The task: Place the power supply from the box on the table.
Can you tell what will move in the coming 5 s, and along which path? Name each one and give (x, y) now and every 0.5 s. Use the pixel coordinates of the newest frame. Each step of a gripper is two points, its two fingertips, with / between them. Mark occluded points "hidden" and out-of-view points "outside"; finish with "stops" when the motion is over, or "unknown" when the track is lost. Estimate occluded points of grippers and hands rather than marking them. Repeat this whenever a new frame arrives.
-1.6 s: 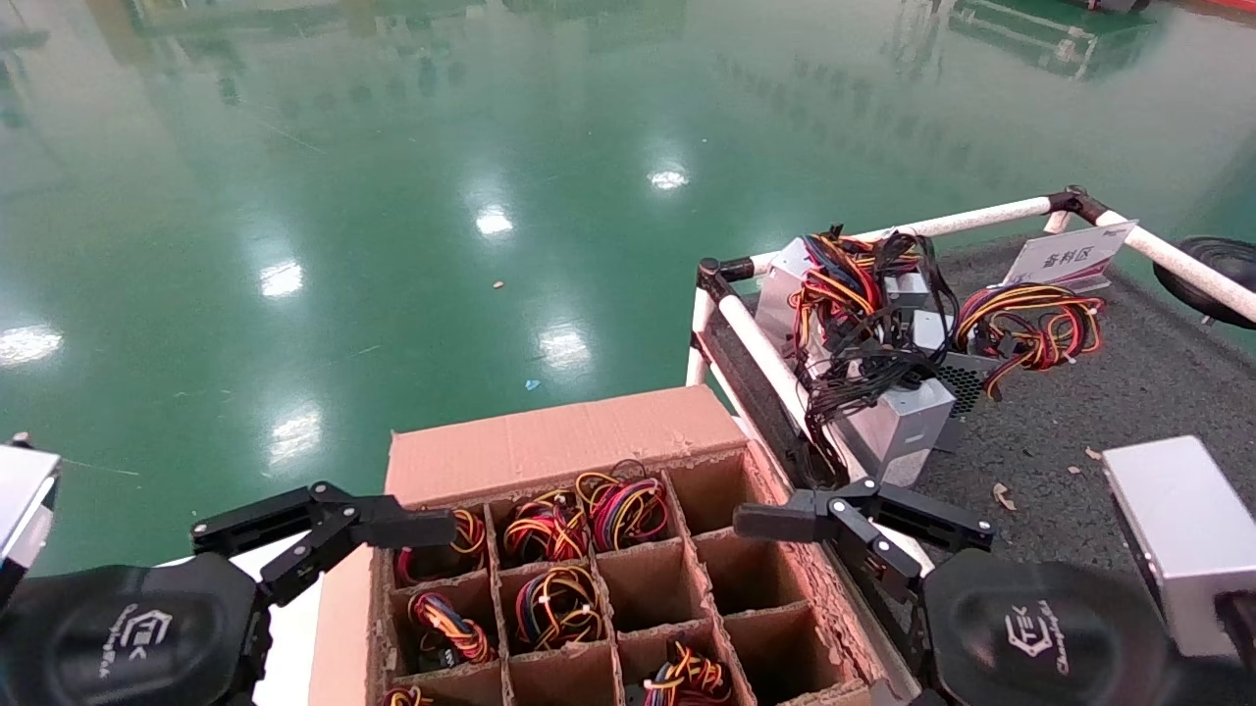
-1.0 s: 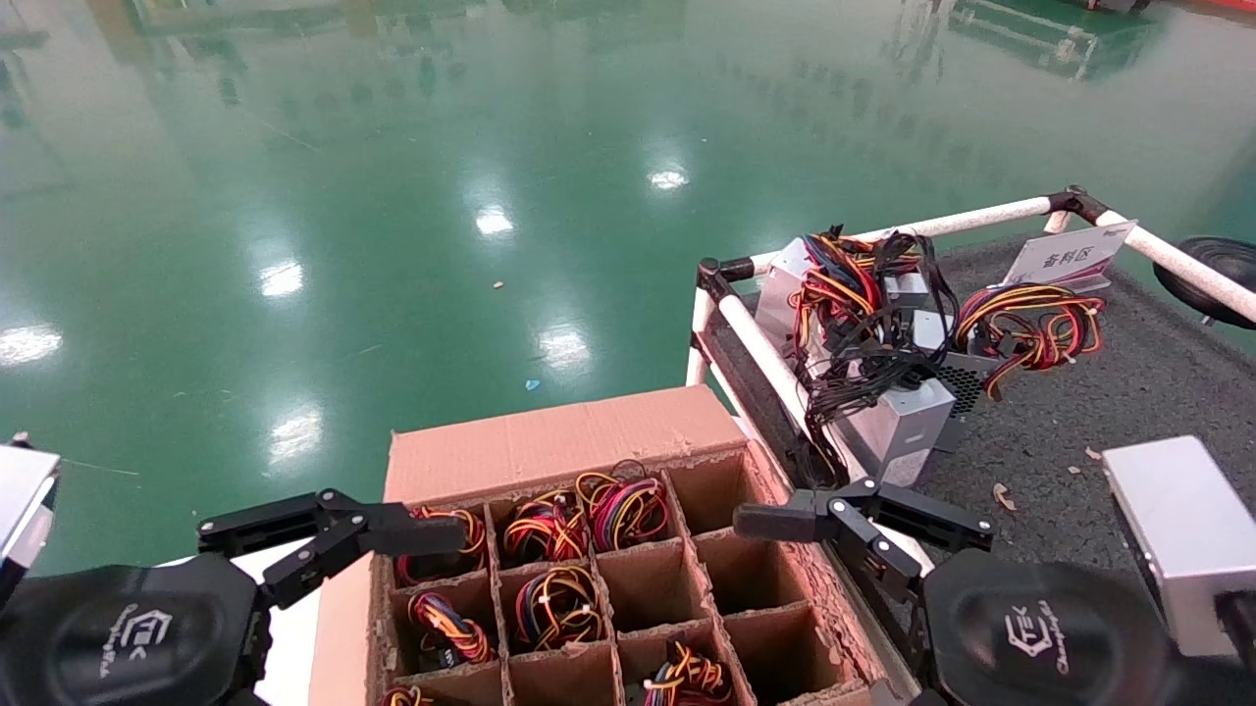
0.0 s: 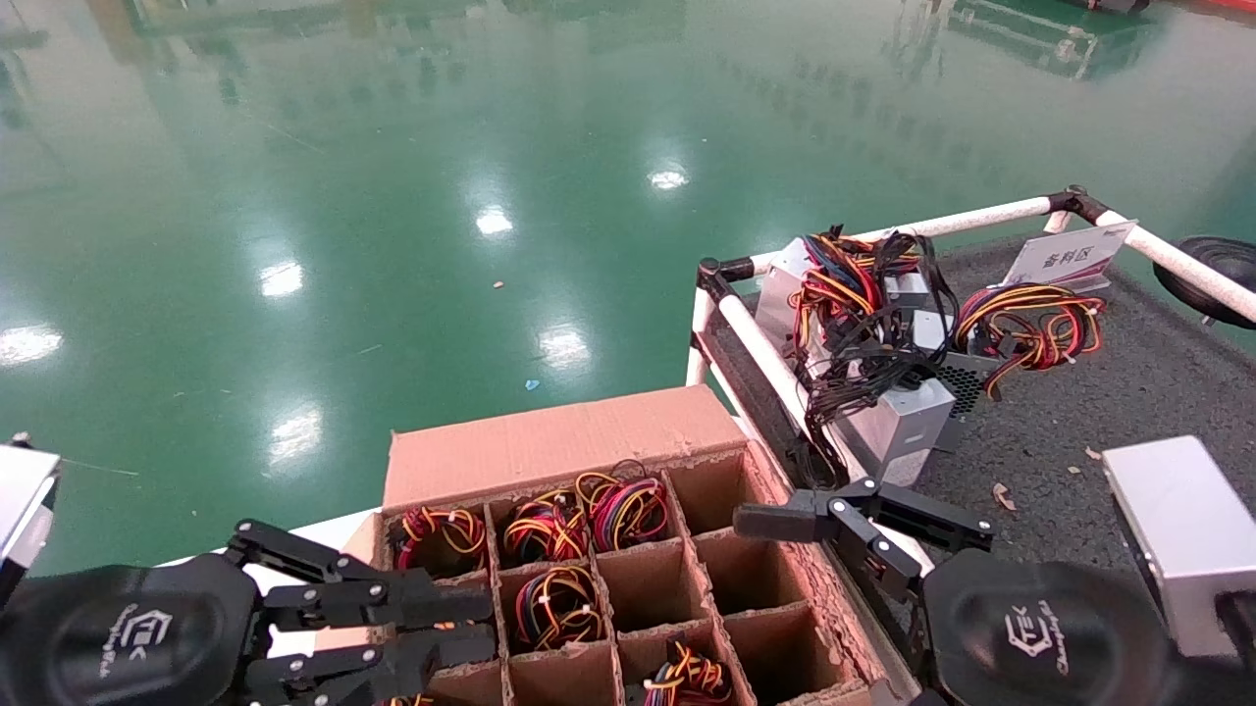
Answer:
grey power supply with coloured cables: (685, 686) (685, 686) (685, 686) (685, 686) (685, 686) (685, 686) (684, 687) (707, 659) (825, 514) (944, 368) (1057, 336)
robot's left gripper: (384, 653)/(387, 605) (387, 633)/(388, 623) (387, 635)/(388, 621) (382, 660)/(387, 599) outside/(375, 566) outside/(360, 548) stops
robot's right gripper: outside/(737, 573) outside/(732, 573) (685, 677)/(710, 563) outside/(732, 619) outside/(719, 664) outside/(687, 663) outside/(673, 674) (652, 693)/(659, 670) (693, 519)/(699, 507) (928, 204)/(933, 197) (1198, 76)/(1202, 72)

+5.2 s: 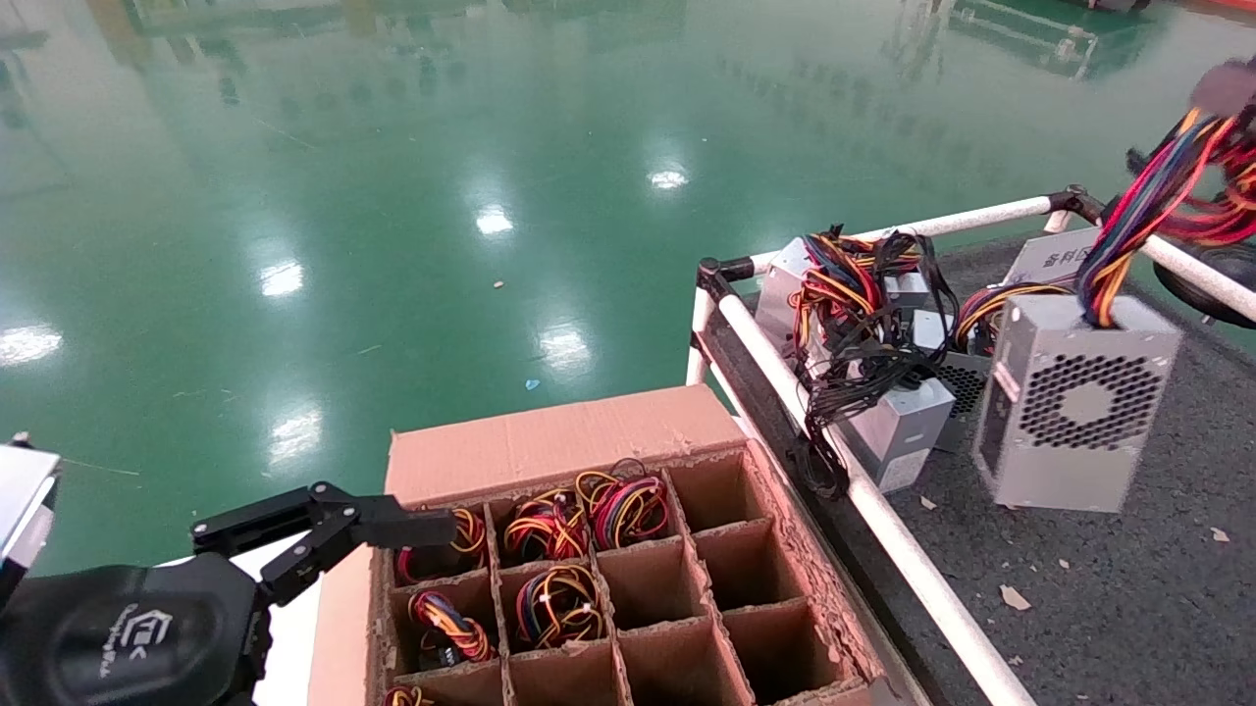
grey power supply with coloured cables: (1101, 353) (1020, 359) (1007, 390) (1024, 403) (1042, 416) (1051, 422) (1060, 428) stops
robot's right gripper: (1193, 106)/(1199, 102) (1105, 163)/(1113, 160) (1020, 259)/(1028, 257) (1021, 320)/(1029, 318) (1091, 331)/(1100, 328) (1105, 336)/(1117, 333) (1097, 331)/(1126, 323) (1082, 321)/(1137, 303) (1022, 323)/(1082, 289) (932, 359)/(979, 305) (836, 461)/(868, 374)

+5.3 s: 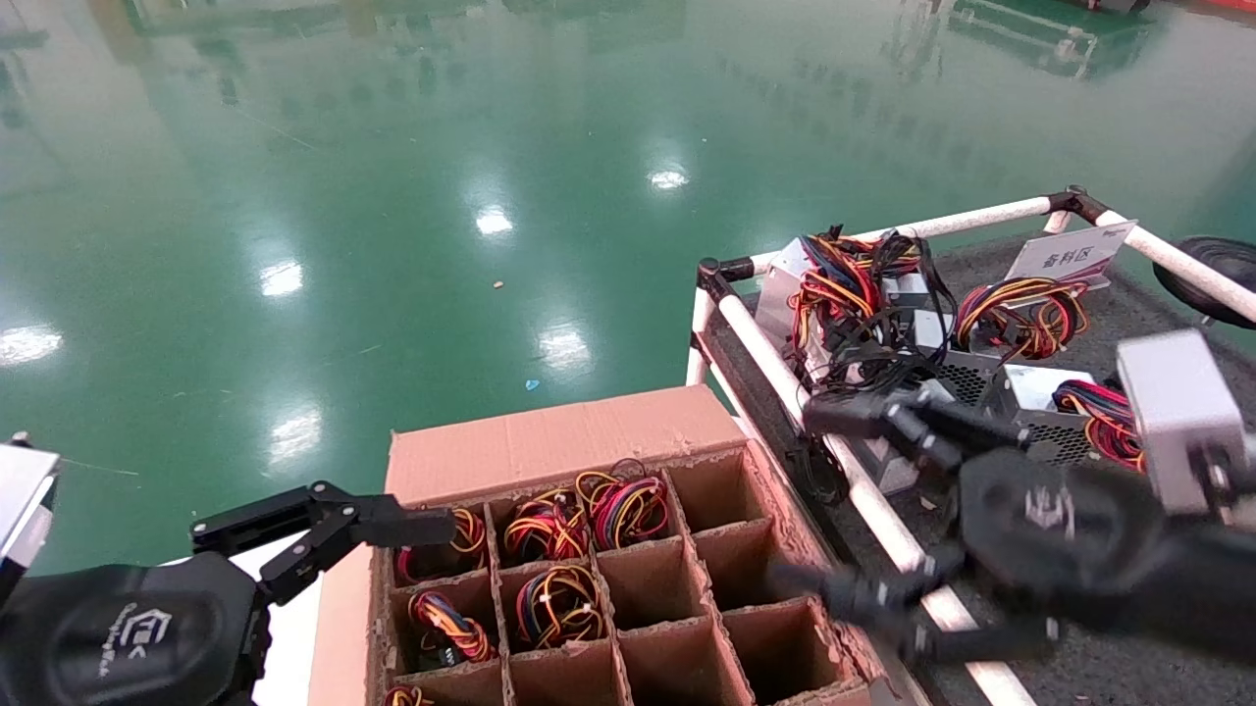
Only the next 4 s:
robot's right gripper: (779, 580)/(799, 456) outside/(725, 603) outside/(731, 588) outside/(735, 579) stops

